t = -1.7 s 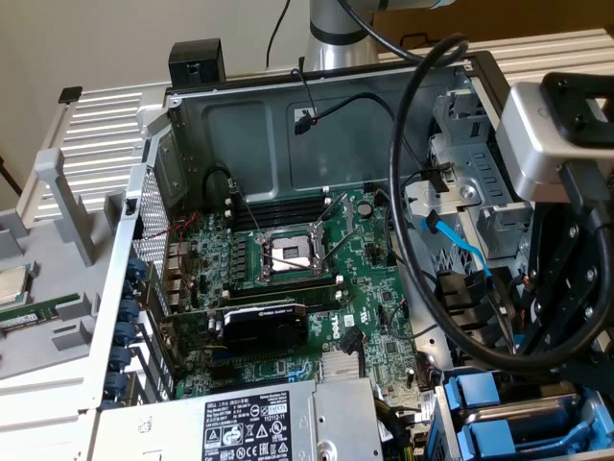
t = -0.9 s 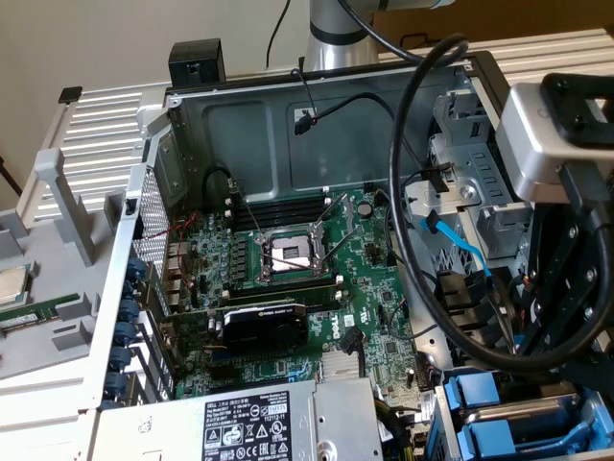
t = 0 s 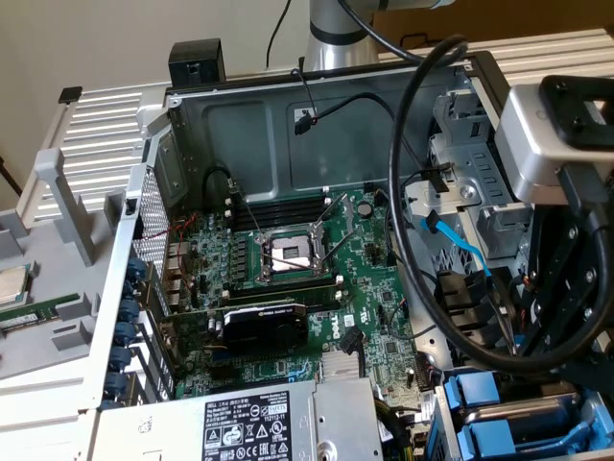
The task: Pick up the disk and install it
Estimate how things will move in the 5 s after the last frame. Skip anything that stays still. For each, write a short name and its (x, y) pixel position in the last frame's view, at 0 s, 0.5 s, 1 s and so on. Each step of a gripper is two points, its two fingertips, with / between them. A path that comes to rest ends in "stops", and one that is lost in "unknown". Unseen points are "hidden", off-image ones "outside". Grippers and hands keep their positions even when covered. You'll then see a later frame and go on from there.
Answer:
black robot gripper: (521, 367)/(534, 370) (521, 367)/(534, 370) (521, 368)/(534, 371) (520, 368)/(535, 372) (519, 366)/(537, 372) (522, 361)/(541, 372) (527, 356)/(547, 370) (533, 352)/(554, 364) (539, 345)/(558, 357) (542, 341)/(562, 352) (543, 339)/(562, 351)

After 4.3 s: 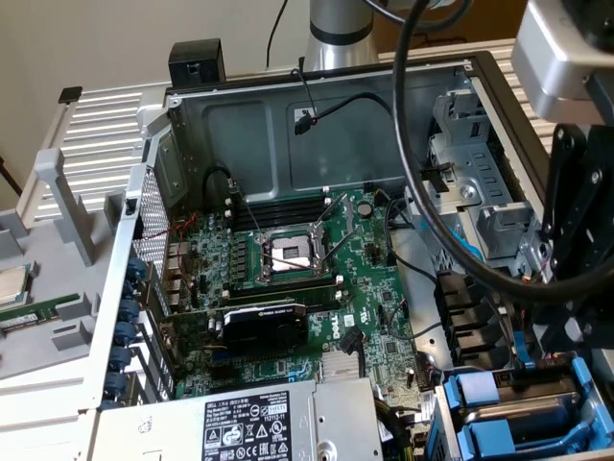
black robot gripper: (542, 341)/(561, 352) (543, 340)/(562, 351) (543, 339)/(563, 350) (544, 338)/(563, 349) (545, 337)/(564, 348) (546, 334)/(565, 346) (547, 331)/(567, 343) (549, 327)/(569, 339) (550, 326)/(569, 338) stops

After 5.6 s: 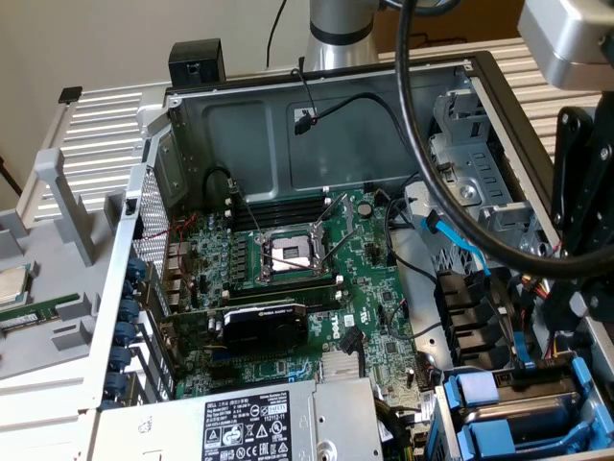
black robot gripper: (555, 329)/(563, 335) (553, 328)/(566, 336) (551, 327)/(569, 337) (550, 327)/(571, 339) (550, 329)/(572, 340) (549, 331)/(572, 341) (549, 333)/(574, 341) (549, 336)/(575, 342) (551, 340)/(578, 344) (553, 344)/(580, 345) (555, 346)/(582, 346)

